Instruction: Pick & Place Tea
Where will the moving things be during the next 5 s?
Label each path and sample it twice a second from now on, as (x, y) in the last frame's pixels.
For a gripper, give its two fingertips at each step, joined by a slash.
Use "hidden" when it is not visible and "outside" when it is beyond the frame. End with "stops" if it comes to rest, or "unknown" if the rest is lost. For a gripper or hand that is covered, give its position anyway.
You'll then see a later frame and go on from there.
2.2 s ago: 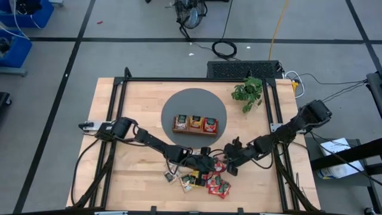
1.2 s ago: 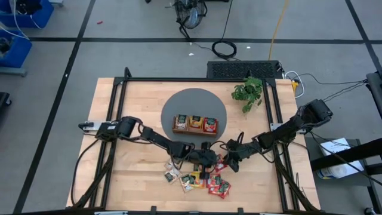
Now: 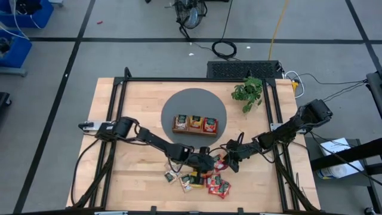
red tea packet: (218, 163) (218, 162) (218, 162) (218, 163) (215, 162) (210, 161) (207, 163) (206, 161) (204, 159) (202, 158) (201, 158)
robot's left gripper: (212, 170)/(212, 170) (216, 167)/(216, 167) (217, 167)/(216, 167) (217, 165)/(217, 166) (210, 170)/(209, 173) (200, 170)/(199, 174) (201, 158)/(201, 164) (201, 158)/(202, 167) (202, 156)/(203, 159) (200, 157)/(200, 157) (197, 159)/(197, 159)
robot's right gripper: (223, 163)/(224, 159) (223, 163)/(223, 159) (222, 163)/(222, 160) (221, 162)/(221, 162) (219, 162)/(219, 162) (216, 159)/(216, 158) (211, 163)/(211, 163) (209, 158)/(209, 158) (208, 159)/(208, 159) (210, 162)/(210, 159) (206, 165)/(206, 156)

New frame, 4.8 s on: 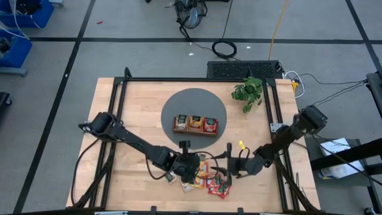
red tea packet: (201, 159) (202, 157) (202, 156) (202, 156) (202, 156) (207, 145) (212, 127) (209, 124) stops
robot's left gripper: (197, 159)/(197, 159) (198, 157)/(198, 157) (199, 157)/(199, 157) (198, 156)/(198, 156) (198, 156)/(198, 157) (191, 154)/(191, 160) (181, 162)/(182, 162) stops
robot's right gripper: (210, 167)/(210, 159) (203, 163)/(202, 155) (202, 160)/(201, 153) (198, 159)/(198, 155) (198, 160)/(198, 160) (201, 152)/(201, 152) (214, 125)/(214, 125) (209, 120)/(209, 120) (207, 120)/(207, 120) (208, 122)/(208, 122) (207, 123)/(208, 120)

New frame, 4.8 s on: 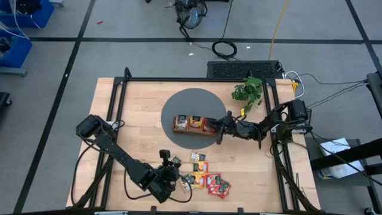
robot's left gripper: (181, 163)/(182, 164) (181, 163)/(182, 164) (186, 166)/(186, 167) (192, 174)/(192, 176) (194, 167)/(194, 168) (193, 162)/(195, 168) (192, 158)/(196, 167) (192, 160)/(195, 168) (193, 165)/(194, 174) (195, 168)/(192, 176) (198, 165)/(195, 173)
robot's right gripper: (207, 123)/(208, 121) (206, 124)/(208, 119) (210, 151)/(209, 149) (213, 169)/(213, 169) (207, 174)/(207, 173) (205, 169)/(205, 169) (205, 166)/(205, 166) (204, 163)/(204, 163) stops

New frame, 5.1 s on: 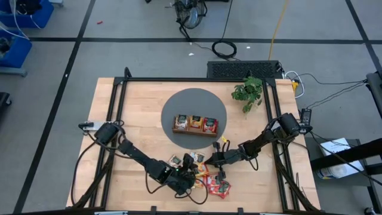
orange tea packet: (201, 170) (200, 170) (199, 173) (198, 177) (196, 182) (201, 170) (203, 165) (206, 161) (211, 157) stops
robot's left gripper: (199, 166)/(196, 172) (197, 169)/(196, 170) (192, 173)/(192, 173) (190, 183)/(190, 183) (193, 183)/(193, 183) (199, 169)/(198, 169) (199, 167)/(198, 167) (191, 164)/(191, 165) (194, 174)/(194, 174) (206, 160)/(205, 167) (209, 156)/(208, 164)
robot's right gripper: (204, 162)/(204, 162) (204, 162)/(204, 162) (200, 161)/(200, 161) (206, 169)/(205, 167) (208, 174)/(204, 169) (205, 173)/(202, 169) (201, 168)/(201, 168) (206, 159)/(206, 159) (212, 154)/(212, 154) (212, 156)/(212, 156) (211, 157)/(211, 157)

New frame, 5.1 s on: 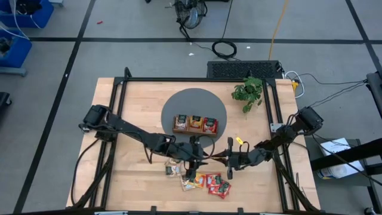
orange tea packet: (214, 158) (213, 158) (209, 158) (208, 156) (208, 156) (207, 156) (206, 156) (205, 138) (197, 124) (193, 129) (194, 144)
robot's left gripper: (209, 156)/(208, 164) (210, 157)/(210, 158) (206, 158)/(206, 158) (204, 156)/(204, 156) (204, 155)/(204, 155) (203, 155)/(203, 155) (197, 154)/(197, 158) (179, 162)/(179, 162) (178, 159)/(178, 160) (178, 158)/(178, 158) (181, 146)/(183, 151)
robot's right gripper: (211, 157)/(211, 157) (211, 157)/(211, 157) (215, 155)/(215, 151) (216, 161)/(216, 153) (203, 160)/(203, 153) (203, 158)/(202, 158) (202, 157)/(202, 157) (204, 138)/(204, 138) (193, 120)/(193, 120) (190, 118)/(190, 118) (194, 149)/(194, 149)

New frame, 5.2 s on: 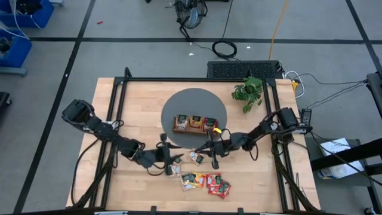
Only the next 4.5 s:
orange tea packet: (193, 152) (192, 151) (191, 151) (191, 150) (190, 150) (190, 150) (190, 149) (192, 139) (196, 124) (196, 122)
robot's left gripper: (184, 148)/(185, 154) (189, 146)/(189, 153) (189, 150)/(189, 150) (187, 149)/(187, 149) (187, 149)/(187, 149) (186, 149)/(186, 149) (186, 149)/(186, 149) (183, 149)/(183, 153) (177, 156)/(177, 162) (175, 159)/(175, 164)
robot's right gripper: (194, 151)/(194, 151) (193, 151)/(193, 151) (192, 150)/(192, 150) (196, 150)/(196, 143) (191, 152)/(191, 144) (191, 150)/(191, 149) (189, 150)/(189, 149) (189, 141)/(189, 141) (193, 123)/(193, 123) (194, 123)/(194, 123)

